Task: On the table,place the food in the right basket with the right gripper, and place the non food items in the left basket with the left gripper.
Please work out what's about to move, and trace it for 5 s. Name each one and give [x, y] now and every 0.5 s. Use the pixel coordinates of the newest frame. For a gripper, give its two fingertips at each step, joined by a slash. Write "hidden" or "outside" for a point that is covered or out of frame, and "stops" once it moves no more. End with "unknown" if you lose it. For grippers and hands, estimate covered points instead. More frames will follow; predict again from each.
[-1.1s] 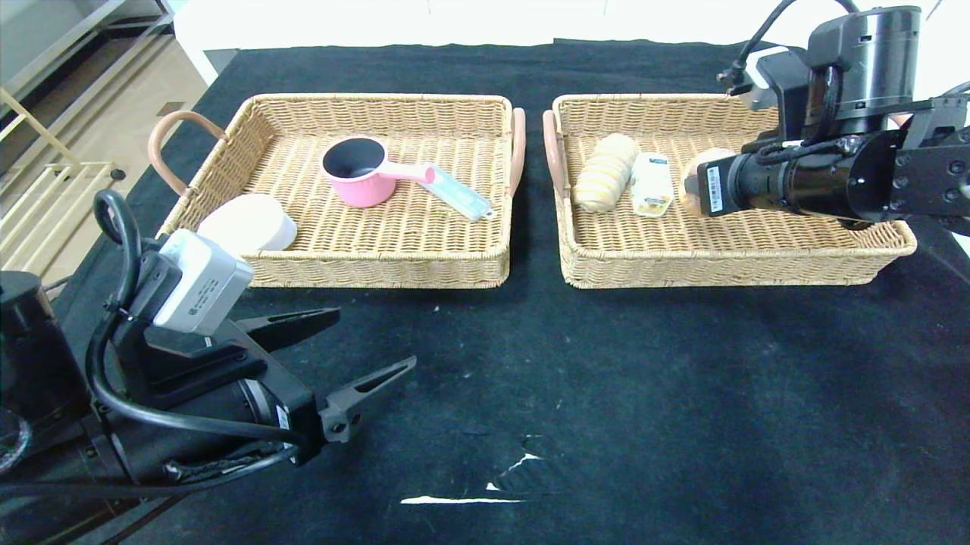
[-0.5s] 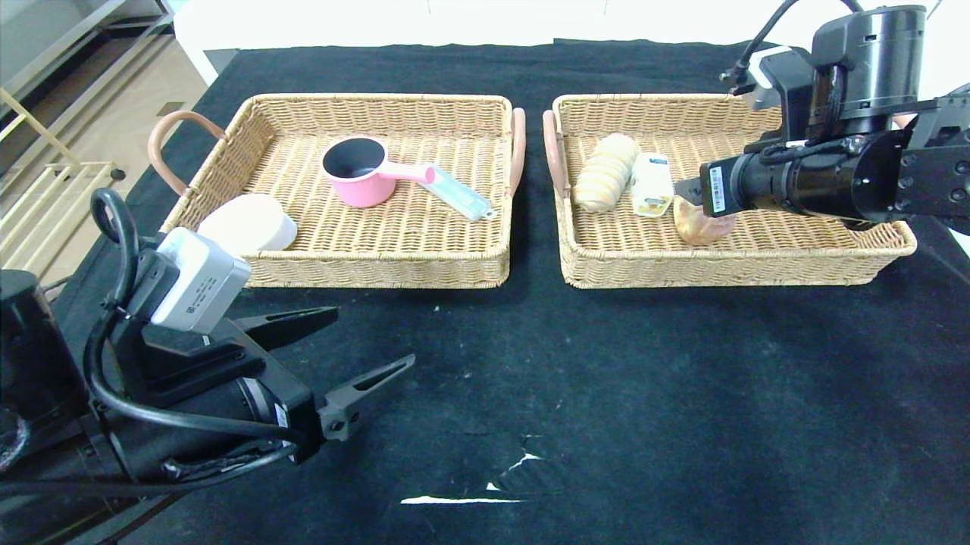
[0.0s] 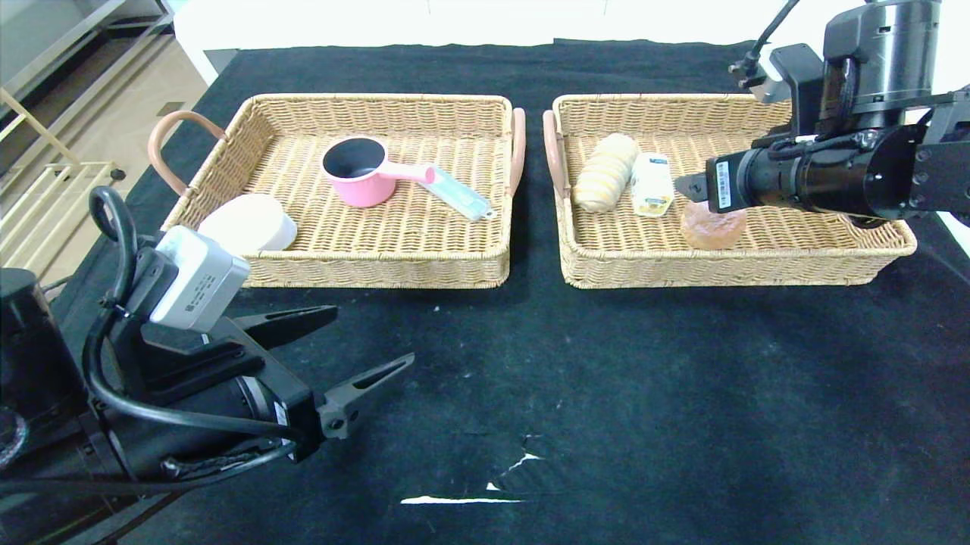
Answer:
robot's left gripper: [336, 315]/[408, 364] [320, 299]/[395, 347] [251, 293]/[335, 332] [111, 334]/[212, 370] outside/[51, 492] outside outside outside outside outside outside
robot's right gripper: [684, 182]/[759, 166] [703, 198]/[785, 179] [794, 234]/[875, 206] [958, 340]/outside outside outside outside outside outside outside outside

